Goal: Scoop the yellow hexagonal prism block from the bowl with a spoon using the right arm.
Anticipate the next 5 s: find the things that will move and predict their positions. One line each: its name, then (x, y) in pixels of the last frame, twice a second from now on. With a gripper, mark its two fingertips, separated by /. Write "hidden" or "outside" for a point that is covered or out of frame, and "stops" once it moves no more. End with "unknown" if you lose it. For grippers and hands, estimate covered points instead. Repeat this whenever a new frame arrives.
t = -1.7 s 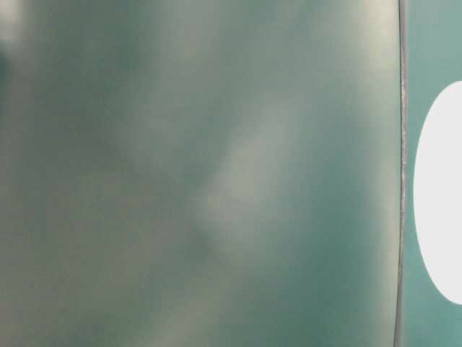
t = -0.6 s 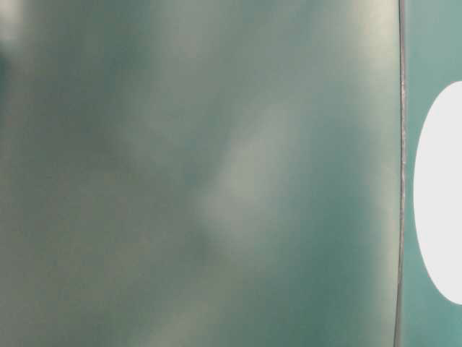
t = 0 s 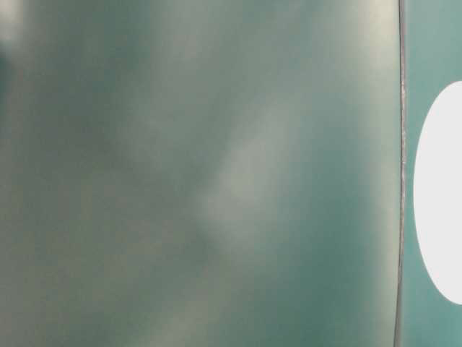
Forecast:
red plastic spoon: hidden hidden hidden hidden hidden hidden hidden hidden (383, 44) (339, 66) (344, 94)
robot's right gripper: outside outside outside outside outside outside outside outside outside outside (301, 4)/(306, 26)

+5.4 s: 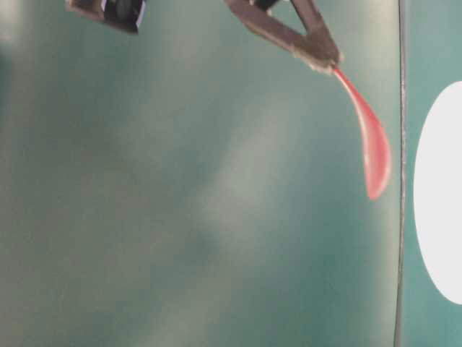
red plastic spoon: (358, 116) (412, 130) (413, 128) (419, 104) (425, 94) (428, 117) (425, 137) (417, 153) (402, 170) (407, 129) (401, 102)
robot's right gripper: (325, 64)/(327, 71) (380, 107)/(375, 109) (404, 119)/(393, 123) (426, 102)/(412, 108) (448, 105)/(431, 110) (447, 136)/(430, 138) (440, 155)/(423, 154) (422, 174)/(407, 171) (368, 171)/(361, 168) (390, 111)/(387, 109) (403, 95)/(399, 93)

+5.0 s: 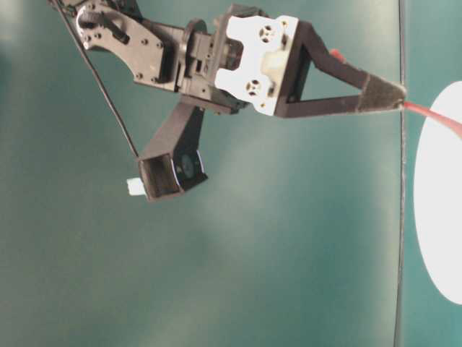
red plastic spoon: (401, 102) (411, 90) (415, 97) (416, 117) (414, 136) (413, 152) (410, 161) (385, 176) (385, 121) (393, 92) (401, 82)
robot's right gripper: (403, 95)/(399, 93) (433, 93)/(422, 92) (447, 98)/(433, 97) (444, 127)/(430, 125) (437, 153)/(424, 149) (430, 169)/(417, 165) (414, 170)/(401, 167) (359, 172)/(351, 169) (359, 102)/(353, 101) (372, 73)/(365, 76) (400, 81)/(390, 82)

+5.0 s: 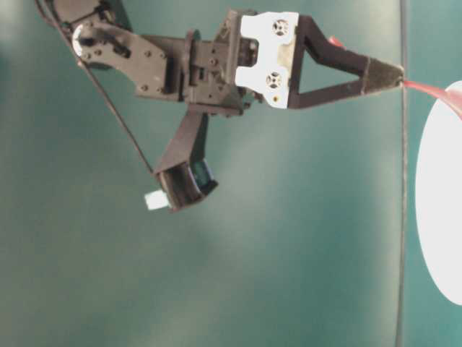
red plastic spoon: (401, 82) (407, 88) (412, 100) (414, 120) (415, 140) (416, 160) (416, 176) (415, 184) (422, 174) (422, 173) (427, 180)
white bowl: (440, 192) (440, 192) (440, 192) (440, 192) (440, 194) (439, 199) (438, 204) (437, 207) (436, 210) (438, 206) (439, 200)
robot's right gripper: (400, 81)/(390, 82) (423, 98)/(409, 98) (437, 115)/(422, 113) (440, 141)/(424, 136) (432, 168)/(417, 161) (424, 189)/(410, 180) (419, 200)/(405, 190) (416, 205)/(403, 195) (429, 200)/(414, 190) (426, 194)/(411, 185) (423, 190)/(408, 182)

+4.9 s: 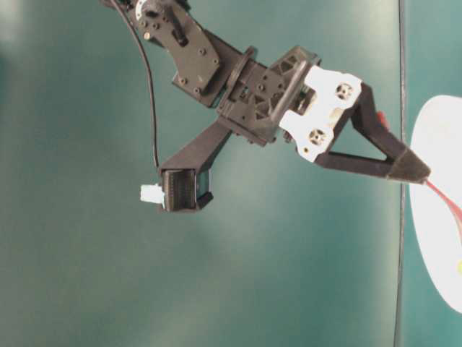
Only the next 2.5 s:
red plastic spoon: (426, 181) (432, 176) (436, 175) (421, 189) (371, 177) (318, 166)
yellow hexagonal block: (460, 267) (460, 259) (459, 258) (426, 255) (365, 235) (310, 223)
robot's right gripper: (423, 191)/(408, 183) (425, 176)/(410, 169) (434, 171)/(416, 166) (409, 166)/(394, 162) (369, 147)/(360, 144) (296, 125)/(296, 126)

